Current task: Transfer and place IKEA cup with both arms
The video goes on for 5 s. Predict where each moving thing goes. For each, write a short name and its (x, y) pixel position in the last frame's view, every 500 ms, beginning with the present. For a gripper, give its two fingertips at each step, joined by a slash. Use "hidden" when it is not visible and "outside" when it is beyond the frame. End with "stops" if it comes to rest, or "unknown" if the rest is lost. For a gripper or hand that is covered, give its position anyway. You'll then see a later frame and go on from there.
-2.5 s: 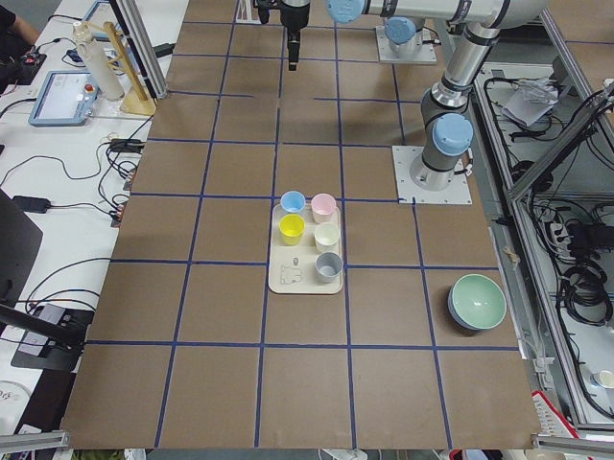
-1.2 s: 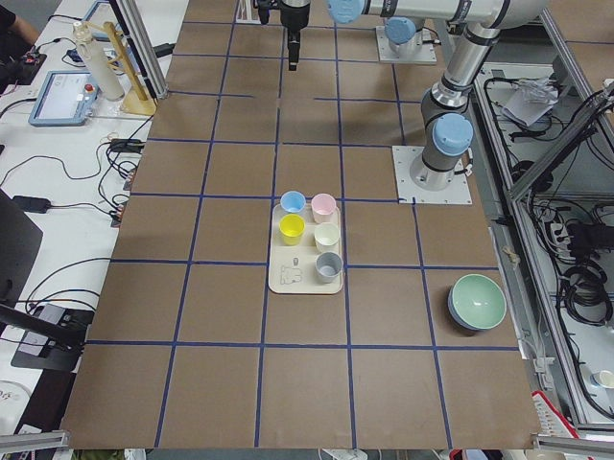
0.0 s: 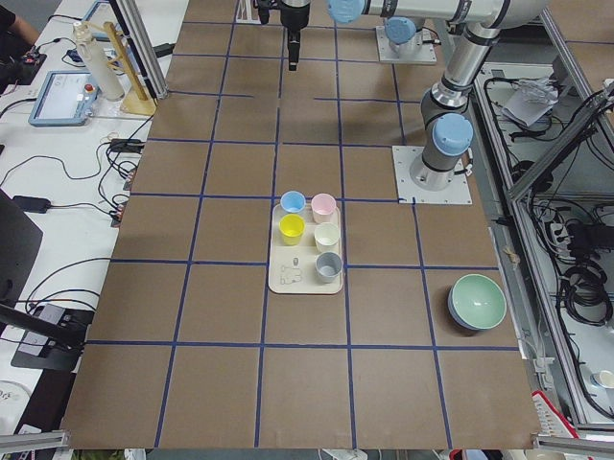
robot's left gripper: (292, 71)/(292, 51) (292, 71)/(292, 51) (292, 73)/(291, 53) (293, 89)/(291, 68) (292, 113)/(294, 85) (293, 112)/(297, 83) (289, 94)/(291, 65) (280, 62)/(283, 33) (274, 33)/(278, 2) (277, 17)/outside (280, 12)/outside
robot's right gripper: outside outside outside outside outside outside/(277, 2) outside/(283, 3) outside/(286, 7) outside/(285, 13) outside/(289, 16) outside/(291, 17)

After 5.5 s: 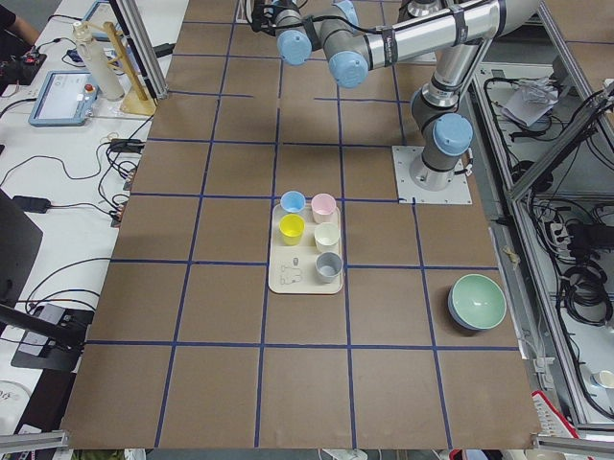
light blue cup: (276, 7) (273, 17) (270, 27) (267, 37) (261, 96) (255, 156) (262, 206) (274, 253) (281, 260) (285, 259) (288, 258)
robot's left gripper: (281, 0)/outside outside outside (270, 22)/(270, 21) (260, 76)/(260, 75) (257, 148)/(257, 147) (262, 224)/(263, 223) (279, 248)/(279, 247) (285, 246)/(286, 245) (283, 252)/(289, 237) (272, 244)/(284, 218)
robot's right gripper: outside/(291, 17) outside/(291, 18) outside/(285, 13) outside/(279, 8) outside/(293, 4) outside outside outside stops

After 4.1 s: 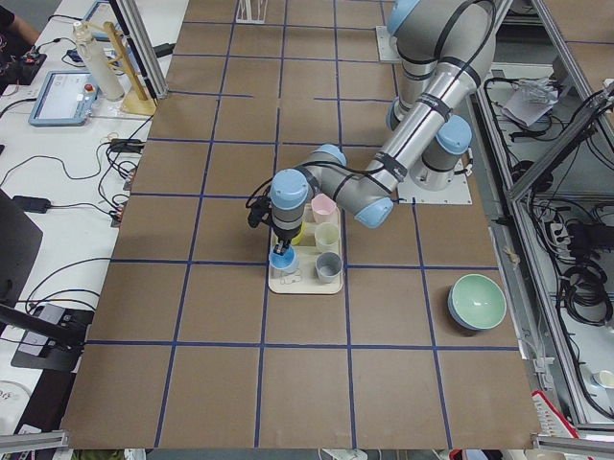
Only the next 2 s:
robot's left gripper: (286, 247)/(287, 245) (281, 253)/(289, 233) (270, 232)/(282, 206) (280, 166)/(284, 140) (288, 103)/(290, 81)

